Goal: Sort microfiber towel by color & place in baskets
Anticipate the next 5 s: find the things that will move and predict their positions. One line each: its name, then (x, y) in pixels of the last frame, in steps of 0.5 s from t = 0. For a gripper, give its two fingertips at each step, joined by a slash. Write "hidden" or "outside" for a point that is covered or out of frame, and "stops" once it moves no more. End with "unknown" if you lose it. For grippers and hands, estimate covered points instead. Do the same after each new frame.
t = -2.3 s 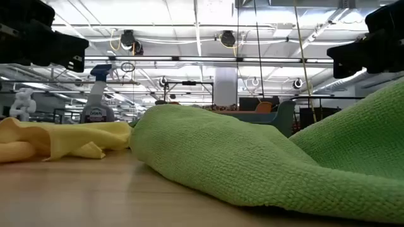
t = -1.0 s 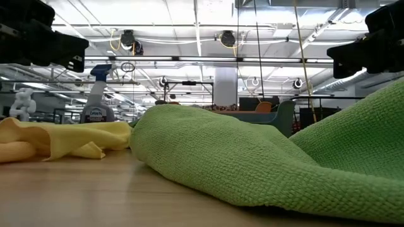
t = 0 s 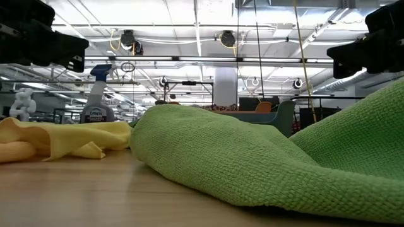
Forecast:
robot's left gripper: (85, 45)/(85, 44) (85, 45)/(85, 45) (86, 45)/(86, 45) (86, 45)/(86, 45) (87, 45)/(86, 45) (92, 47)/(92, 47) (90, 20)/(89, 19) outside outside (95, 56)/(95, 55) (108, 86)/(108, 86)
robot's right gripper: (328, 53)/(328, 53) (328, 53)/(328, 53) (328, 53)/(328, 53) (328, 53)/(328, 53) (328, 52)/(328, 52) (328, 52)/(328, 52) (328, 52)/(328, 52) (328, 52)/(328, 52) (331, 60)/(331, 60) (326, 68)/(326, 68) (320, 70)/(320, 70)

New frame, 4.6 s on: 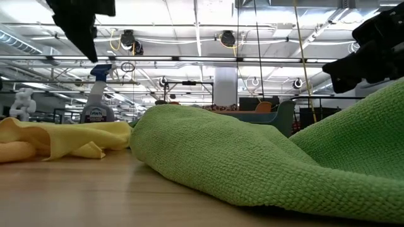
crumpled green towel: (138, 133) (138, 133) (138, 133) (138, 132) (137, 130) (136, 127) (136, 123) (131, 84) (142, 66) (163, 62) (171, 59)
robot's left gripper: (96, 63)/(95, 61) (109, 92)/(109, 92) (116, 112)/(117, 115) (117, 127)/(118, 131) (110, 142)/(111, 147) (111, 145)/(111, 147) (121, 120)/(121, 120) (127, 76)/(127, 76) (145, 41)/(145, 41) (165, 46)/(165, 46) (166, 50)/(166, 50)
robot's right gripper: (322, 69)/(322, 69) (320, 70)/(320, 70) (321, 71)/(321, 71) (320, 80)/(320, 80) (320, 80)/(320, 80) (320, 80)/(320, 80) (314, 67)/(314, 67) (315, 32)/(315, 32) (309, 22)/(309, 22) outside (177, 13)/(191, 6)

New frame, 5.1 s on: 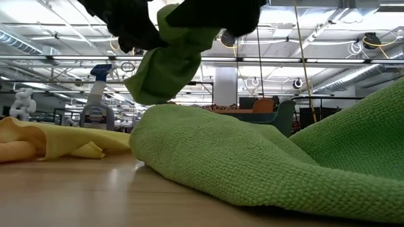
crumpled green towel: (170, 58) (164, 39) (153, 32) (144, 29) (151, 31) (170, 29) (210, 7) (263, 13) (294, 45) (308, 57) (303, 85)
robot's left gripper: (166, 49)/(166, 49) (170, 6)/(169, 5) outside outside outside outside outside outside outside (136, 2)/outside (136, 1)/outside
robot's right gripper: (168, 23)/(184, 10) (167, 18)/(187, 2) (163, 14)/(185, 2) (153, 11)/(170, 7) (165, 15)/(169, 13) outside outside (274, 1)/(274, 1) (299, 41)/(300, 40) (311, 50)/(312, 50) (299, 78)/(300, 78)

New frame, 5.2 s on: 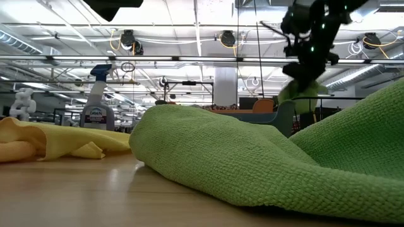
crumpled green towel: (300, 96) (306, 118) hidden hidden (311, 135) (311, 135) (311, 135) (311, 135) hidden hidden hidden
green towel with white tag: (284, 158) (284, 158) (284, 158) (284, 158) (284, 158) (284, 158) (284, 158) (284, 158) (284, 158) (282, 158) (271, 161)
robot's left gripper: (136, 1)/outside (136, 1)/outside (136, 1)/outside (136, 1)/outside (136, 1)/outside (136, 1)/outside (136, 1)/outside outside stops
robot's right gripper: (300, 93)/(302, 92) (301, 113)/(304, 112) (302, 129)/(304, 128) (301, 129)/(309, 126) (302, 106)/(314, 105) (299, 61)/(304, 74) (338, 19)/(321, 47) (364, 33)/(334, 71) (317, 83)/(302, 107) (279, 152)/(288, 149) (279, 187)/(284, 177)

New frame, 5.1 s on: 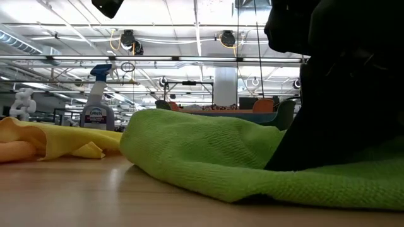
green towel with white tag: (268, 162) (268, 140) (234, 51) (200, 6) (137, 2) (111, 11) (122, 24) (137, 32) (163, 20) (171, 21) (177, 16)
robot's right gripper: (279, 185)/(282, 179) (272, 110)/(273, 111) outside outside outside outside outside outside outside outside outside

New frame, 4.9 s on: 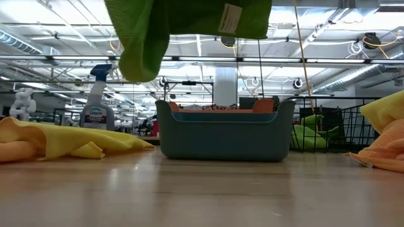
green towel with white tag: (177, 16) (176, 18) (174, 21) (181, 20) (201, 17) (220, 19) (220, 21) (217, 23) (213, 23) (208, 21) (203, 19)
robot's right gripper: outside outside outside outside outside outside outside outside outside outside outside/(259, 8)

